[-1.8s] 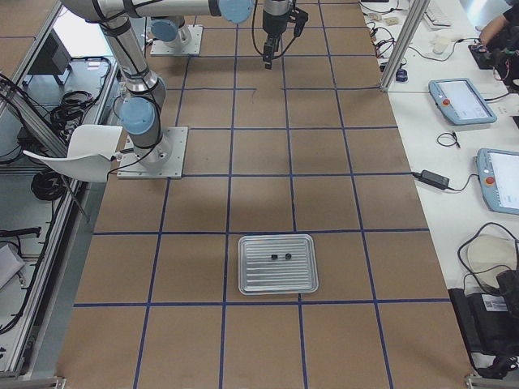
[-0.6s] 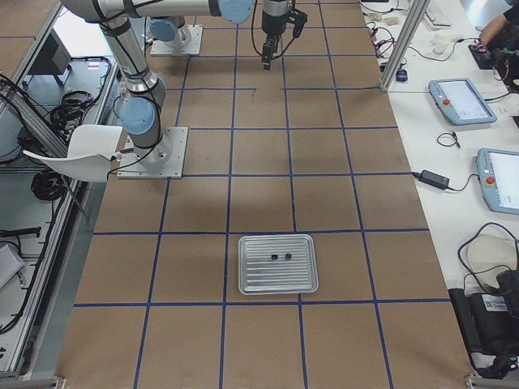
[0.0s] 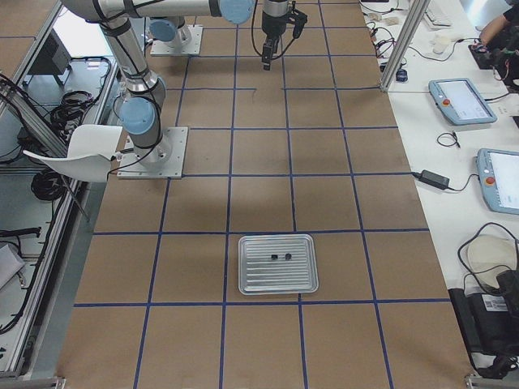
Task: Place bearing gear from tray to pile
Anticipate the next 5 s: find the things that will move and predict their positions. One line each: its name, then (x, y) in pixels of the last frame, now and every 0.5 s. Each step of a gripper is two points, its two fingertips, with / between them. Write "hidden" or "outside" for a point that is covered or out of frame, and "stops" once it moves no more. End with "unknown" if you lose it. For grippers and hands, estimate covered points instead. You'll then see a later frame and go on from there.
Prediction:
small black bearing gear: (274, 257) (274, 257) (274, 257) (274, 257) (274, 257) (274, 257) (274, 257) (274, 257) (274, 257) (275, 256) (282, 203)
robot's right gripper: (274, 54)/(267, 69) (274, 55)/(268, 71) (280, 83)/(269, 99) (278, 145)/(271, 167) (282, 214)/(279, 240) (283, 238)/(281, 262) (280, 243)/(278, 265) (277, 249)/(275, 263) (274, 256)/(273, 259) (276, 239)/(276, 242) (303, 168)/(302, 171)

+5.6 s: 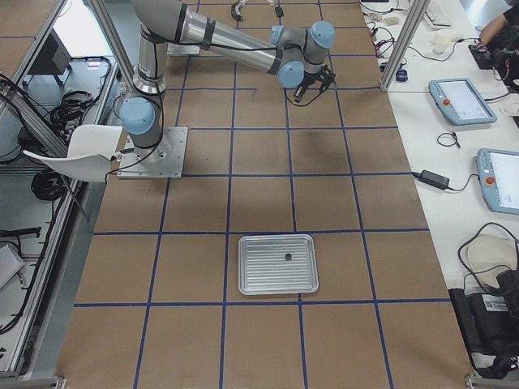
small black bearing gear: (296, 100) (286, 93) (277, 87) (269, 83) hidden hidden hidden (269, 82) stops
robot's left gripper: outside outside outside outside outside/(268, 2) (274, 33)/(274, 45) (269, 61)/(270, 74) (272, 68)/(273, 80) (270, 70)/(271, 81) (269, 71)/(270, 83) (269, 76)/(269, 82)
robot's right gripper: (293, 93)/(292, 95) (273, 80)/(272, 82) (268, 78)/(267, 80) (277, 73)/(272, 83) (304, 97)/(295, 112) (306, 153)/(300, 172) (298, 205)/(293, 227) (293, 236)/(289, 260) (291, 245)/(288, 265) (292, 250)/(289, 265) (290, 254)/(289, 261)

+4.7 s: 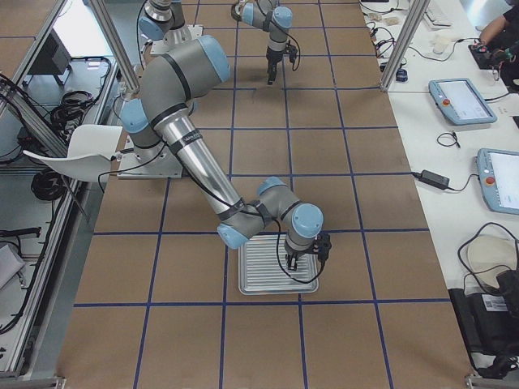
small black bearing gear: (288, 257) (288, 257) (297, 242) (294, 196) (287, 143) (280, 90) (276, 81) (273, 85) stops
robot's left gripper: (269, 72)/(270, 83) (269, 78)/(270, 82) (275, 70)/(276, 74) (280, 34)/(280, 37) (270, 10)/(269, 12) (267, 9)/(267, 11) (268, 10)/(267, 12) outside/(272, 7) (282, 5)/(281, 14) (282, 32)/(282, 43) (275, 60)/(277, 71)
robot's right gripper: (291, 251)/(290, 264) (290, 254)/(289, 260) (297, 233)/(297, 240) (316, 157)/(315, 162) (303, 90)/(301, 94) (282, 74)/(280, 78) (273, 81)/(271, 84) (279, 75)/(275, 84) (301, 74)/(293, 89) (301, 80)/(294, 97) (291, 76)/(284, 93)

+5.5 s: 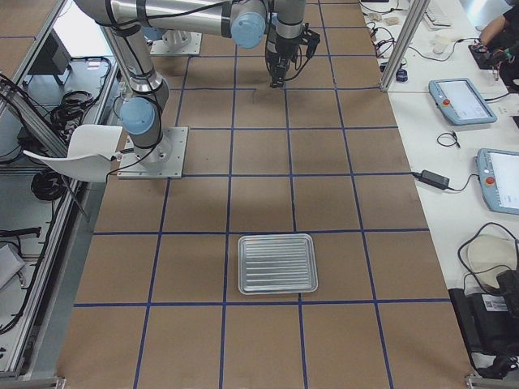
robot's left gripper: (272, 75)/(274, 86) (271, 78)/(273, 89) (272, 82)/(273, 87) (279, 72)/(279, 76) (282, 33)/(281, 36) (273, 12)/(272, 15) (272, 12)/(271, 15) (271, 16)/(270, 18) (271, 15)/(269, 20) (277, 5)/(275, 13) outside
robot's right gripper: (286, 69)/(280, 86) (284, 68)/(280, 83) (284, 60)/(280, 76) (282, 58)/(278, 74) stops

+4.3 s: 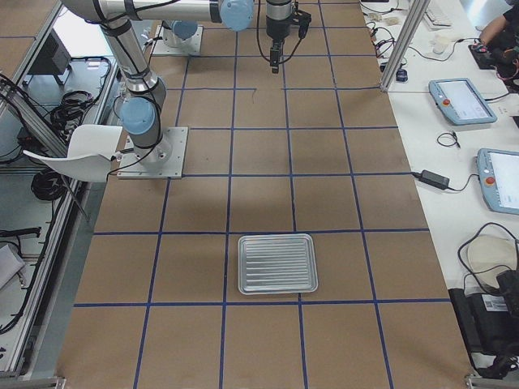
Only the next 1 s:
robot's left gripper: (274, 10)/(271, 18) outside/(280, 4) outside

